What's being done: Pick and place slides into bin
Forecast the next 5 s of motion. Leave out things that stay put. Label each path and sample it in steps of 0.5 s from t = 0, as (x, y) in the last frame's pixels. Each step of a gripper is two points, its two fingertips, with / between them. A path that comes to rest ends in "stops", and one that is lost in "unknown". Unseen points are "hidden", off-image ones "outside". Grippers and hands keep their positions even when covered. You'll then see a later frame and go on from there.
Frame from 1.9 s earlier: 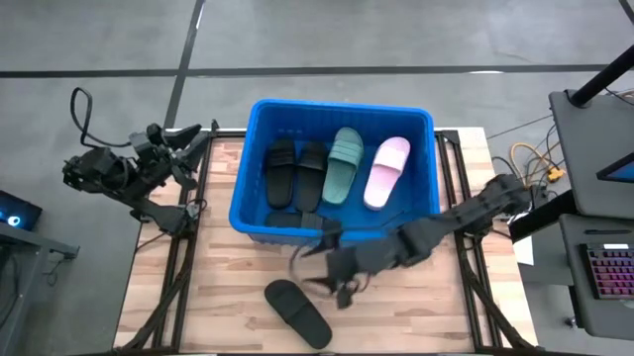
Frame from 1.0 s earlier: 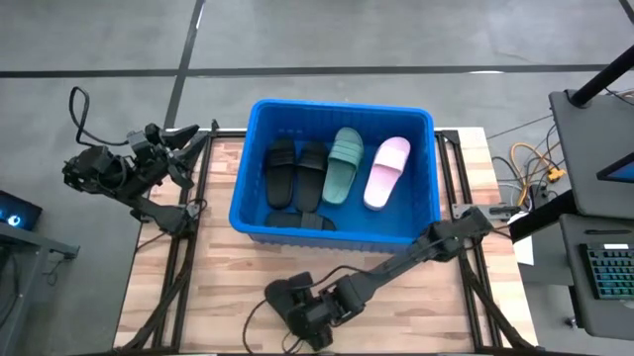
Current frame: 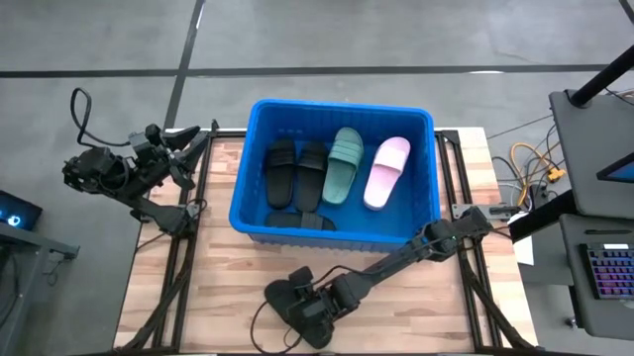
black slide sandal: (298, 313) (296, 313) (294, 310) (297, 278) (308, 254) (334, 229) (361, 202) (380, 188) (389, 194) (387, 213) (383, 223)
robot's left gripper: (213, 136)/(220, 147) (213, 136)/(221, 147) (214, 137)/(221, 148) (214, 137)/(221, 148) (216, 139)/(223, 151) (245, 187)/(243, 203) (253, 179)/(255, 194) (249, 158)/(256, 169) (255, 157)/(264, 167) stops
robot's right gripper: (300, 312)/(294, 297) (293, 310)/(290, 296) (291, 299)/(291, 298) (294, 261)/(294, 261) (308, 235)/(308, 235) (334, 207)/(334, 207) (361, 181)/(361, 181) (383, 161)/(382, 161) (379, 178)/(379, 178) (378, 198)/(378, 198) (372, 216)/(372, 216)

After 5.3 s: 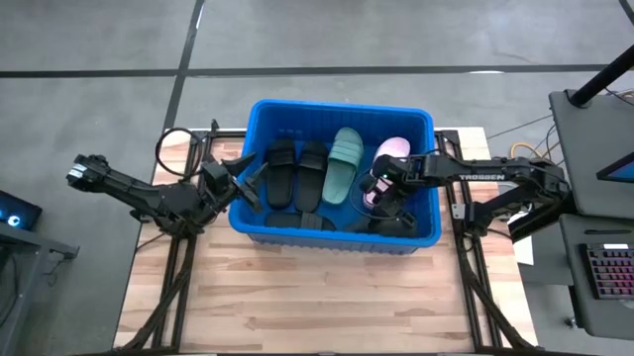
robot's right gripper: (369, 219)/(369, 219) (366, 219)/(366, 219) (369, 215)/(367, 213) (376, 218)/(368, 210) (360, 169)/(359, 163) (401, 129)/(401, 129) (426, 166)/(426, 166) (430, 173)/(430, 173) (426, 166)/(426, 166) (419, 182)/(419, 182) (415, 186)/(415, 186)

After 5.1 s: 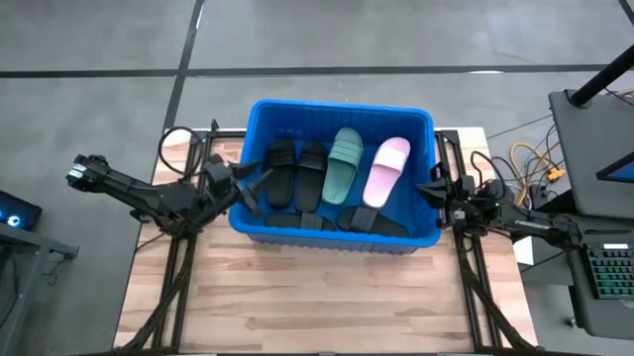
robot's left gripper: (263, 159)/(271, 168) (281, 177)/(281, 177) (257, 177)/(257, 177) (250, 196)/(250, 196) (249, 210)/(249, 210) stops

